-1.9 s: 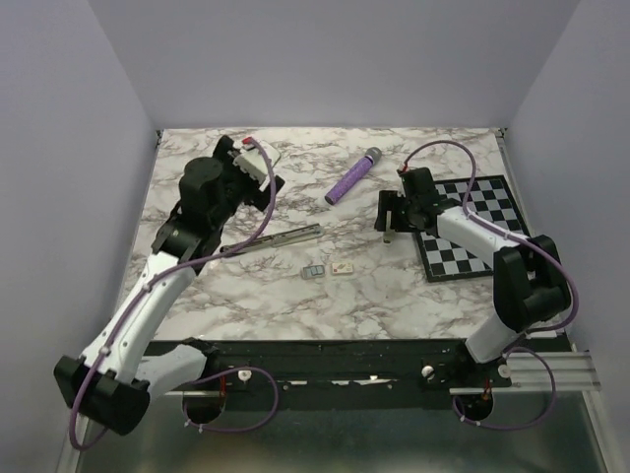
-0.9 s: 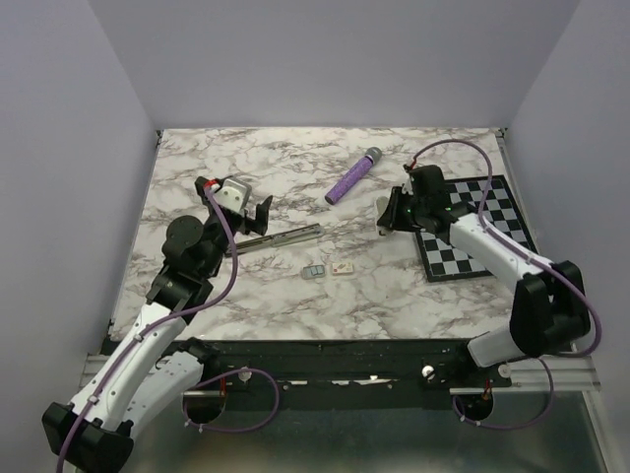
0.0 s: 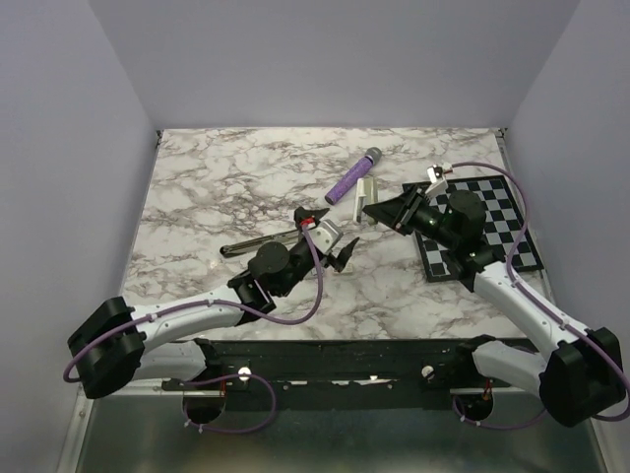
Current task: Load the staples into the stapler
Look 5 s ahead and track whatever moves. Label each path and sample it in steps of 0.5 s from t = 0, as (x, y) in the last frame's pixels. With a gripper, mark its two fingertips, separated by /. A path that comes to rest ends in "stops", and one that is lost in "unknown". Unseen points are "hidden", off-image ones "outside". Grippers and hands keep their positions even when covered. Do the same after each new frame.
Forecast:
beige and white stapler: (366, 201) (367, 201) (368, 200) (370, 200) (370, 200) (363, 207) (359, 208) (348, 209) (336, 211) (328, 219) (322, 228)
robot's left gripper: (330, 209)/(357, 235) (339, 209)/(359, 225) (346, 210)/(364, 223) (354, 212)/(362, 217) (352, 210)/(352, 210) (343, 217)/(347, 220) (346, 218)/(346, 218) (338, 219)/(338, 219) (307, 207)/(307, 207) (310, 221)/(310, 221) (310, 232)/(310, 232)
robot's right gripper: (366, 208)/(369, 211) (368, 210)/(370, 212) (368, 210)/(370, 213) (368, 208)/(370, 210) (365, 210)/(367, 213) (358, 220)/(359, 222) (357, 222)/(359, 224) (354, 221)/(361, 226) (357, 231)/(372, 209) (327, 258)/(334, 218) (316, 248)/(318, 224)

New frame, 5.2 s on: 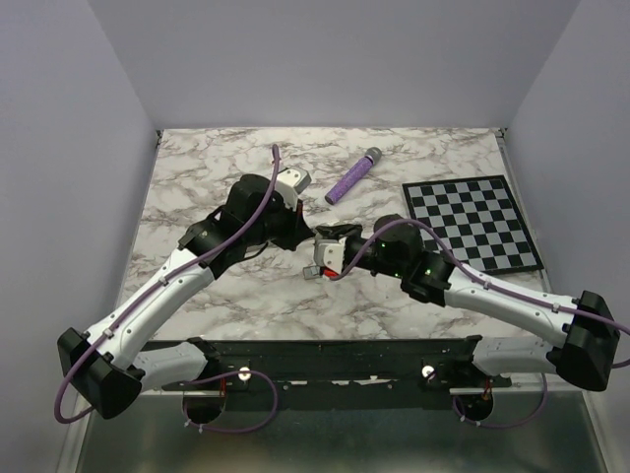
beige and white stapler: (319, 233) (323, 236) (328, 241) (338, 238) (344, 239) (340, 246) (339, 248) stops
robot's left gripper: (311, 232)/(311, 232) (285, 224)/(285, 224) (288, 239)/(288, 239) (273, 237)/(279, 235) (243, 211)/(267, 224) (300, 222)/(311, 254) (336, 243)/(339, 261) (336, 251)/(338, 261) (339, 255)/(339, 259) (339, 253)/(341, 262) (342, 256)/(344, 266)
robot's right gripper: (314, 241)/(315, 229) (324, 243)/(327, 230) (341, 248)/(344, 236) (350, 237)/(353, 224) (343, 239)/(345, 225) (338, 250)/(338, 236) (337, 256)/(336, 242) (337, 256)/(336, 243) (337, 257)/(335, 243) (337, 259)/(335, 245) (337, 262)/(335, 249)

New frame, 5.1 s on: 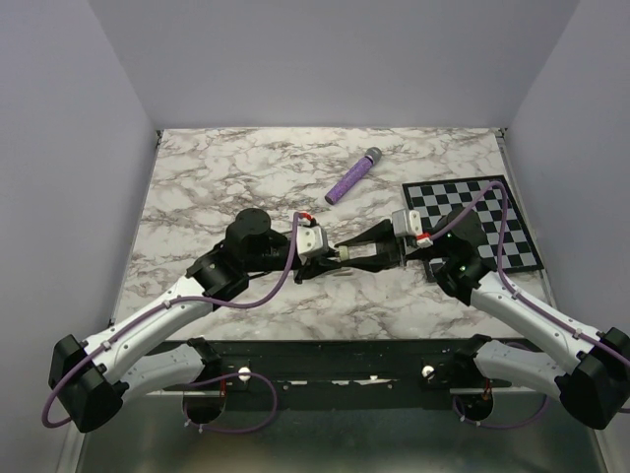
beige and white stapler: (339, 252) (338, 251) (330, 248) (341, 233) hidden hidden hidden hidden hidden hidden (369, 236)
robot's left gripper: (342, 258)/(343, 264) (338, 258)/(339, 263) (332, 254)/(332, 254) (344, 231)/(344, 231) (370, 216)/(370, 216) (366, 226)/(366, 226) (365, 231)/(368, 231) (357, 233)/(375, 233) (343, 220)/(375, 216) (261, 190)/(297, 182) (208, 188)/(248, 181)
robot's right gripper: (337, 262)/(335, 248) (336, 258)/(335, 244) (338, 262)/(341, 224) (369, 223)/(396, 198) (412, 218)/(446, 216) (423, 222)/(457, 224) (424, 224)/(459, 226) (423, 224)/(457, 226) (407, 221)/(442, 221) (367, 239)/(399, 236) (359, 250)/(389, 247)

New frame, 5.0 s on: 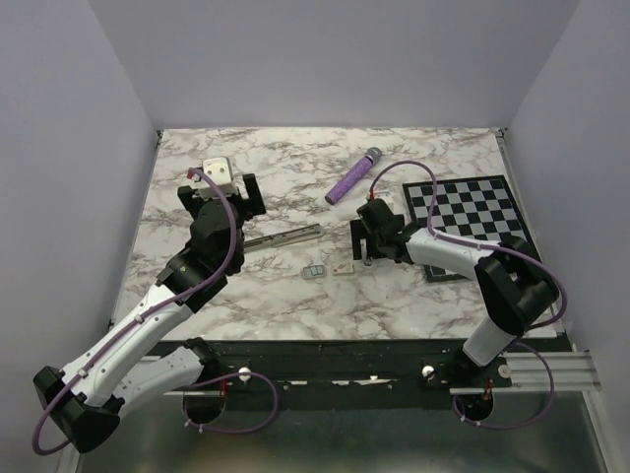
robot's left gripper: (208, 188)/(248, 181) (201, 188)/(242, 181) (201, 188)/(242, 182) (201, 188)/(242, 181) (189, 190)/(231, 181) (180, 192)/(220, 181) stops
robot's right gripper: (359, 251)/(389, 247) (361, 252)/(391, 247) (365, 254)/(395, 249) (367, 251)/(397, 245) (340, 240)/(368, 228) (316, 258)/(338, 250) (316, 258)/(321, 257) (318, 266)/(323, 265) stops

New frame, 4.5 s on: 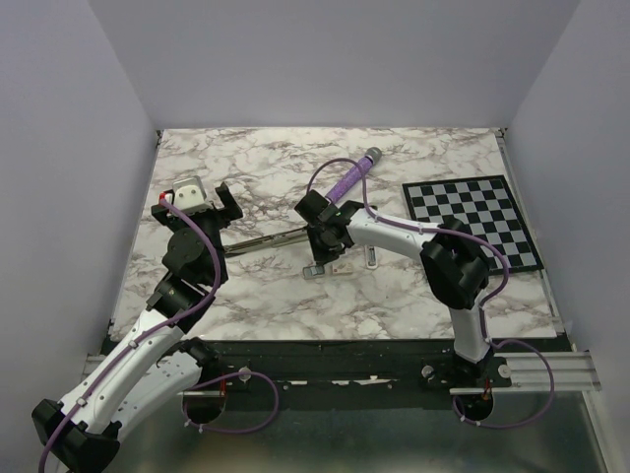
robot's right gripper: (318, 264)/(321, 263) (318, 264)/(321, 263) (317, 263)/(320, 263) (316, 264)/(321, 263) (317, 265)/(321, 265) (317, 266)/(320, 265) (318, 267)/(321, 266) (317, 269)/(323, 268) (321, 271)/(324, 270) (321, 265)/(324, 264) (346, 253)/(349, 253)

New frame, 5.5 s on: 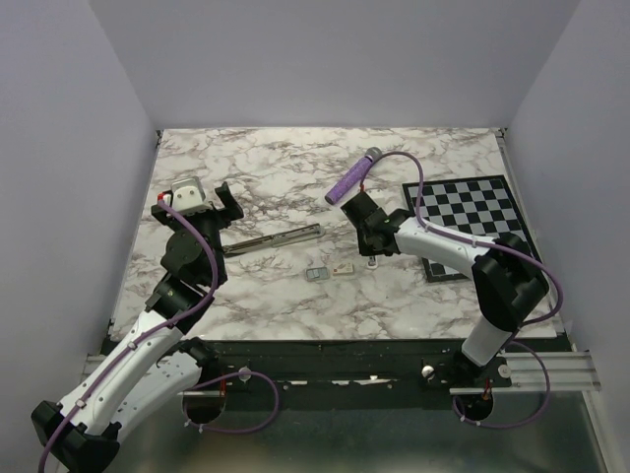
robot's left gripper: (183, 193)/(223, 182) (185, 192)/(224, 182) (185, 192)/(225, 182) (186, 192)/(225, 182) (186, 192)/(226, 182) (186, 192)/(226, 182) (187, 192)/(226, 182) (187, 192)/(227, 182) (202, 188)/(242, 183) (300, 217)/(329, 218) (341, 240)/(363, 236)
robot's right gripper: (369, 249)/(371, 249) (371, 247)/(374, 247) (373, 245)/(375, 245) (371, 245)/(374, 245) (372, 246)/(375, 246) (371, 247)/(374, 247) (368, 249)/(376, 248) (371, 236)/(391, 236) (364, 194)/(389, 194) (367, 209)/(382, 208) (367, 209)/(378, 208)

